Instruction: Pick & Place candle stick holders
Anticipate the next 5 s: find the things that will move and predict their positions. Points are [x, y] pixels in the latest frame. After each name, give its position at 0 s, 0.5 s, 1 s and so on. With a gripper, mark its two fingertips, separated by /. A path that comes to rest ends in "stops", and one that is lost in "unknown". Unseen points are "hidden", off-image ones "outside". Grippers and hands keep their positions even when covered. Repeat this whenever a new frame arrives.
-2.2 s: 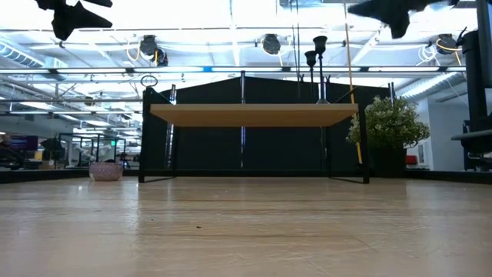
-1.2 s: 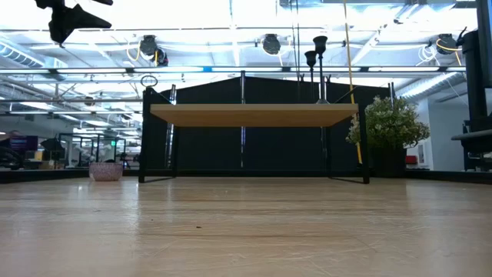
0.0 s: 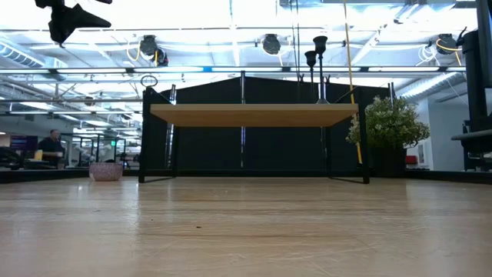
black candlestick holder: hidden hidden hidden hidden hidden hidden [224, 8] [213, 8] [199, 9] [186, 9] [176, 7]
robot's left gripper: [114, 26]/[114, 4] [114, 26]/[114, 4] [114, 26]/[114, 4] [115, 25]/[115, 2] [127, 18]/outside [161, 10]/outside outside outside [254, 3]/outside [266, 3]/outside outside

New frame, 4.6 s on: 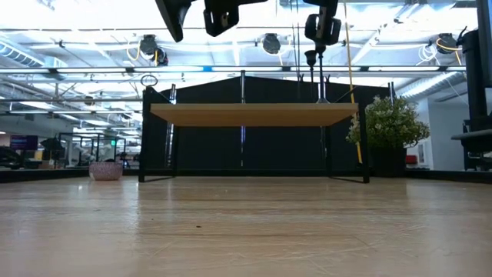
black candlestick holder: [183, 9] [175, 8] [177, 19] [188, 26] [238, 15] [272, 36] [285, 57] [286, 71] [287, 78] stops
robot's left gripper: outside outside outside [229, 26]/[229, 24] outside [290, 8]/[291, 7] [293, 41]/[293, 40] [296, 55]/[296, 54] [297, 65]/[297, 65] [298, 62]/[298, 61] [298, 66]/[299, 66]
robot's right gripper: outside outside outside/[277, 3] [309, 4]/[309, 21] [345, 24]/[345, 24] [363, 17]/[363, 17] [364, 24]/[364, 24] [358, 32]/[358, 32] stops

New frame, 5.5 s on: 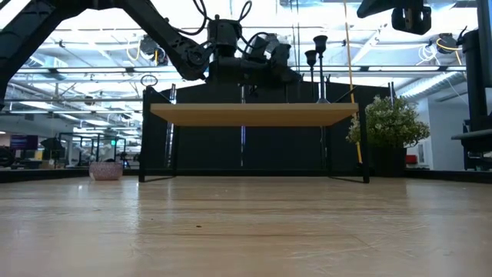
robot's left gripper: [298, 77]/[301, 74] [294, 85]/[302, 79] [270, 93]/[281, 89] [262, 107]/[266, 107] [267, 107]/[267, 107] [273, 101]/[273, 101] [275, 103]/[275, 103] [282, 106]/[282, 106] [269, 86]/[270, 86] [195, 42]/[195, 42] [107, 71]/[107, 71]
robot's right gripper: [357, 31]/[357, 31] [356, 29]/[356, 29] [355, 28]/[355, 28] [355, 28]/[355, 28] [355, 28]/[355, 28] [355, 28]/[355, 28] [355, 28]/[355, 28] [352, 23]/[352, 23] [352, 23]/[352, 23] [365, 11]/[365, 11] [363, 5]/[363, 5]

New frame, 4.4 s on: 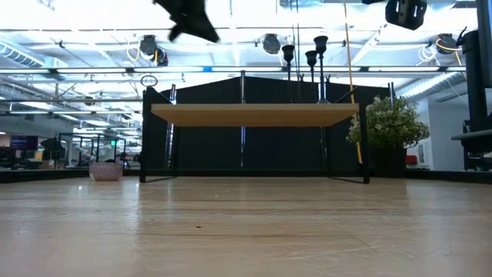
pink glass candle holder: [106, 172] [106, 172] [106, 172] [106, 172] [106, 172] [105, 172] [101, 172] [98, 172] [92, 172] [86, 172] [84, 172]
robot's left gripper: [217, 40]/[217, 40] [108, 61]/[108, 61] [88, 117]/[88, 117] [105, 136]/[109, 136] [108, 149]/[126, 148] [103, 166]/[124, 167] [97, 176]/[118, 178] [86, 175]/[107, 178] [94, 176]/[111, 178] [96, 174]/[108, 176] [86, 172]/[105, 175]
robot's right gripper: [362, 16]/[362, 16] [363, 6]/[363, 6] [362, 3]/[362, 3] [362, 3]/[362, 3] [361, 2]/[361, 2] [358, 4]/[358, 4] [357, 6]/[357, 6] [357, 6]/[357, 6] [357, 6]/[357, 6] [357, 6]/[357, 6] outside

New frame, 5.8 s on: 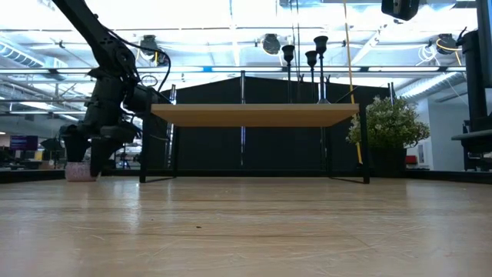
robot's left gripper: [72, 170]/[91, 174] [74, 169]/[92, 174] [63, 166]/[81, 173] [58, 178]/[74, 184] [62, 180]/[77, 184] [64, 180]/[80, 185] [70, 177]/[87, 183] [84, 176]/[101, 181] [78, 175]/[93, 180] [77, 175]/[93, 180] [71, 174]/[87, 179]

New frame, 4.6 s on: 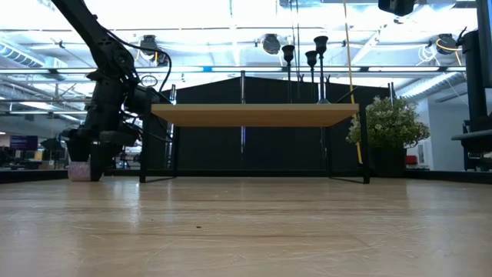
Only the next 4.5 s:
pink glass candle holder: [85, 172] [81, 171] [78, 143] [121, 60] [173, 40] [191, 85] [194, 106] stops
robot's left gripper: [77, 175]/[93, 180] [69, 173]/[84, 179] [68, 146]/[85, 149] [117, 61]/[136, 53] [179, 57]/[197, 48] [193, 102]/[211, 99] [187, 104]/[205, 103] [184, 107]/[200, 106] [179, 82]/[197, 78] [159, 4]/outside

